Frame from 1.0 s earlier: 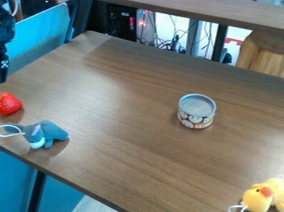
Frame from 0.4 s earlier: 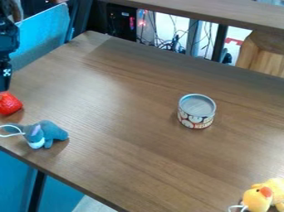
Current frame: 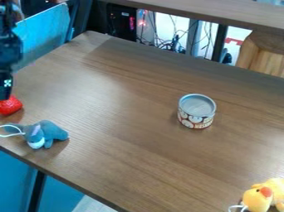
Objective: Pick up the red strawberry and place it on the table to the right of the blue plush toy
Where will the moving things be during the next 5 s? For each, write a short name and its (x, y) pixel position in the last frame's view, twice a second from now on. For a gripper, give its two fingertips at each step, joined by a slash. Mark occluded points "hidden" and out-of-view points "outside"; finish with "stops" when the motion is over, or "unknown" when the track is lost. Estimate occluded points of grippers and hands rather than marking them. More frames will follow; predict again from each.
red strawberry: (8, 104) (8, 104) (5, 90) (3, 65) (63, 98) (99, 134) (109, 147) (109, 141) stops
black robot gripper: (4, 99)/(0, 86) (9, 111)/(4, 99) (13, 99)/(1, 89) (18, 73)/(0, 66) (80, 105)/(53, 101) (116, 142)/(90, 135) (123, 154)/(102, 145) (122, 149)/(100, 140) (116, 139)/(94, 131) (108, 118)/(85, 109) (103, 108)/(78, 96)

